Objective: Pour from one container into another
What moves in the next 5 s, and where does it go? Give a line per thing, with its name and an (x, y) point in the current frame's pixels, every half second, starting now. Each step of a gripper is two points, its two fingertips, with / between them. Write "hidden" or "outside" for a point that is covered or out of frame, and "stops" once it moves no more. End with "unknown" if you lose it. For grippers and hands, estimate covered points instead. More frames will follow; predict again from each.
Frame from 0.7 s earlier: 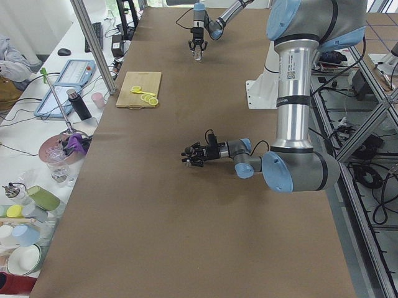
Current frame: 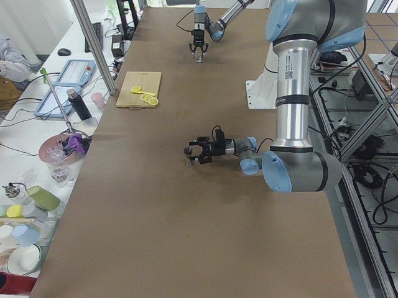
robot's left gripper: (190, 158)/(189, 145) (198, 152)/(199, 139) (211, 129)/(212, 115) (214, 107)/(217, 97) (207, 108)/(210, 99) (193, 120)/(195, 108) (178, 141)/(181, 127) (177, 175)/(177, 159) (181, 209)/(183, 189) (187, 229)/(191, 207) (194, 222)/(195, 200)
robot's right gripper: (202, 59)/(195, 59) (205, 58)/(193, 58) (202, 54)/(190, 53) (189, 38)/(178, 35) (173, 18)/(165, 13) (171, 10)/(168, 5) (179, 8)/(179, 3) (188, 12)/(189, 7) (190, 11)/(191, 6) (190, 6)/(192, 1) (190, 5)/outside

